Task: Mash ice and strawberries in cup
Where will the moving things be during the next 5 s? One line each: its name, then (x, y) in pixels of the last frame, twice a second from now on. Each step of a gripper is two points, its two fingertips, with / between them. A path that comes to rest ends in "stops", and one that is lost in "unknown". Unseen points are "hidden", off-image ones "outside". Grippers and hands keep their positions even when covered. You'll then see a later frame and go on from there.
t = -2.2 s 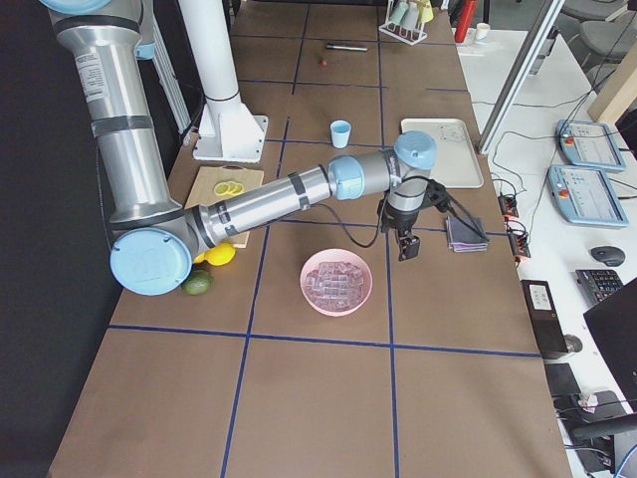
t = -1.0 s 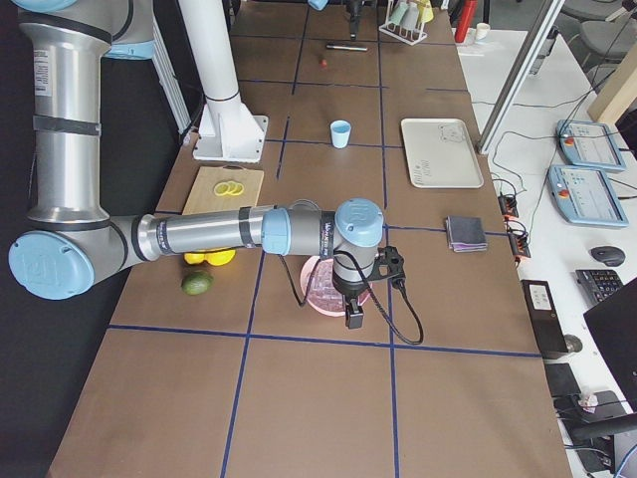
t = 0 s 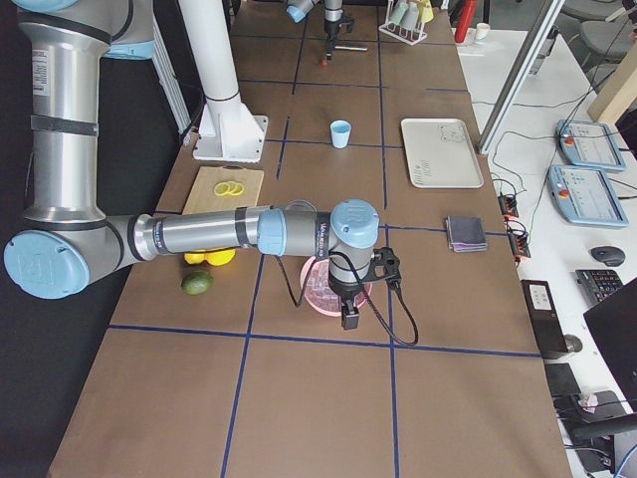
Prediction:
small red strawberry: (323, 63) (323, 63) (323, 63) (323, 63) (325, 63) (339, 69) (354, 75) (351, 91) (347, 108) (343, 119) hidden
robot's left gripper: (332, 53)/(328, 62) (325, 59)/(322, 68) (323, 61)/(320, 70) (322, 65)/(321, 69) (327, 65)/(326, 68) (343, 69)/(341, 71) (356, 76)/(354, 79) (349, 90)/(349, 94) (342, 105)/(342, 109) (342, 118)/(343, 123) (339, 118)/(341, 126)

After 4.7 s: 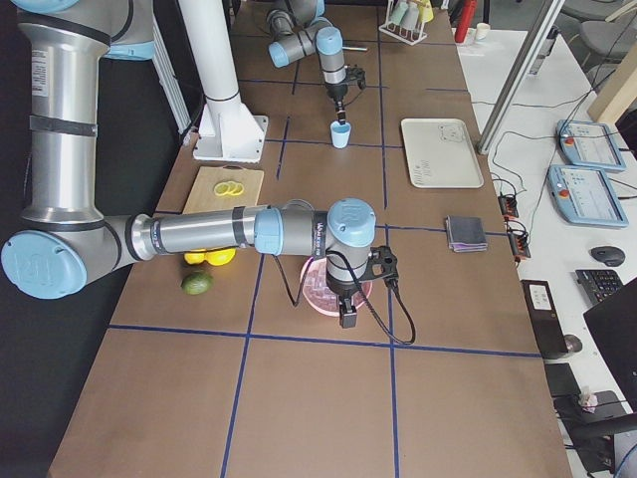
robot's left gripper: (340, 120)/(341, 125) (338, 112)/(340, 126) (348, 82)/(346, 95) (362, 40)/(359, 52) (361, 17)/(356, 28) (360, 26)/(356, 35) (357, 38)/(356, 46) (354, 46)/(352, 54) (354, 50)/(352, 56) (355, 52)/(354, 54) (368, 49)/(366, 51)

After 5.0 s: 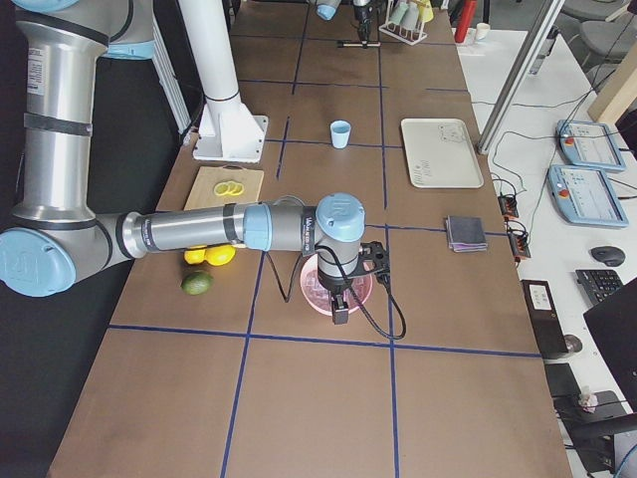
steel muddler with black tip: (358, 44) (354, 56) (350, 68) (346, 80) (350, 86) (348, 93) (346, 102) (344, 110) (344, 108) (350, 99) (358, 88)
robot's left gripper: (369, 49)/(367, 51) (378, 50)/(374, 51) (369, 57)/(364, 56) (353, 79)/(347, 79) (357, 80)/(351, 81) (358, 89)/(351, 91) (352, 100)/(346, 102) (349, 105)/(342, 107) (349, 103)/(343, 105) (352, 86)/(345, 87) (367, 81)/(361, 84)

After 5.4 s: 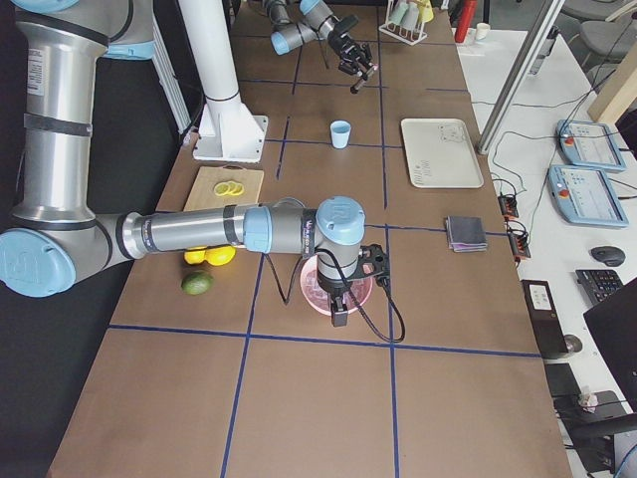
steel muddler with black tip: (364, 79) (367, 59) (371, 40) (367, 28) (361, 21) (358, 28) (355, 35) (353, 41) stops
robot's left gripper: (372, 76)/(367, 81) (368, 71)/(363, 76) (376, 51)/(371, 55) (382, 27)/(379, 31) (367, 27)/(366, 30) (364, 36)/(364, 39) (360, 44)/(360, 47) (359, 46)/(359, 50) (361, 42)/(360, 51) (364, 27)/(361, 35) (366, 4)/(364, 12)

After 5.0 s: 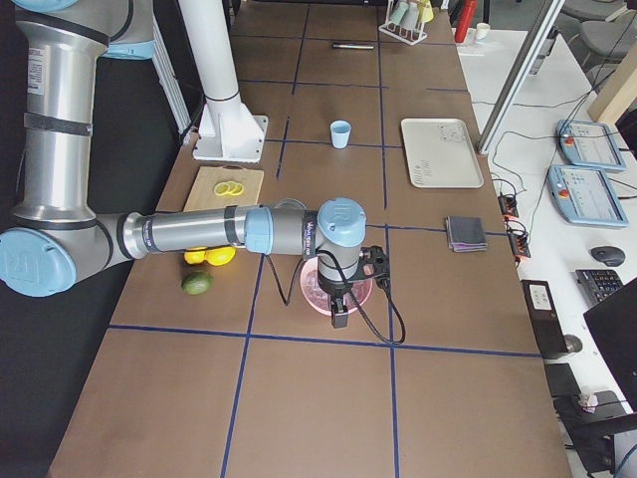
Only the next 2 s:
robot's left gripper: (366, 4)/(364, 12) outside/(360, 5) outside stops

